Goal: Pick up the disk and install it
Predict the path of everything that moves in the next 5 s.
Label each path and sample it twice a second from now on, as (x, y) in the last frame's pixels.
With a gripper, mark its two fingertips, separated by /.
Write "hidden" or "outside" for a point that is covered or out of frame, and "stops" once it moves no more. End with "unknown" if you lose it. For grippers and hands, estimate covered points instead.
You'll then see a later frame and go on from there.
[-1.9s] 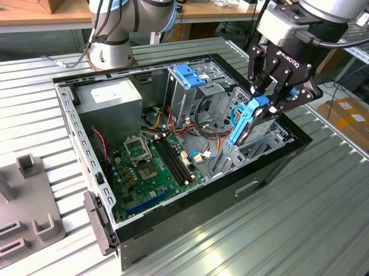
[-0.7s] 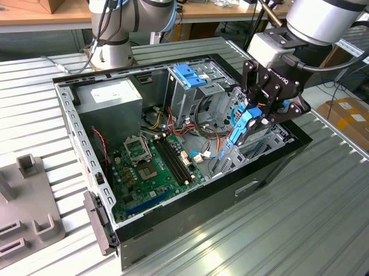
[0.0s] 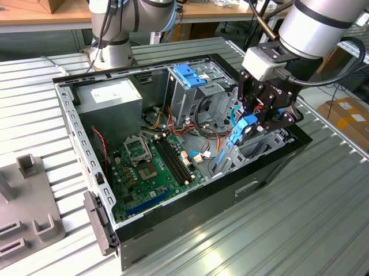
hard disk in blue caddy: (250, 133) (244, 142) (241, 147) stops
gripper: (244, 123)/(252, 133) (243, 123)/(252, 133) (242, 121)/(254, 135) (242, 121)/(255, 135) (246, 119)/(259, 133) (249, 118)/(262, 132) (249, 118)/(262, 132) (249, 118)/(262, 132) (250, 118)/(262, 132) (248, 115)/(260, 129) (248, 112)/(260, 125)

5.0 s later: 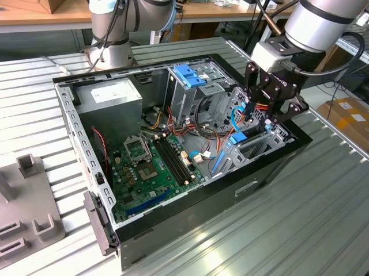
gripper: (248, 112)/(260, 125) (249, 110)/(261, 123) (249, 110)/(261, 122) (249, 110)/(261, 122) (249, 110)/(261, 123) (252, 113)/(257, 120) (254, 116)/(255, 117) (254, 116)/(255, 117) (252, 114)/(256, 119) (251, 112)/(255, 117) (252, 114)/(254, 116)

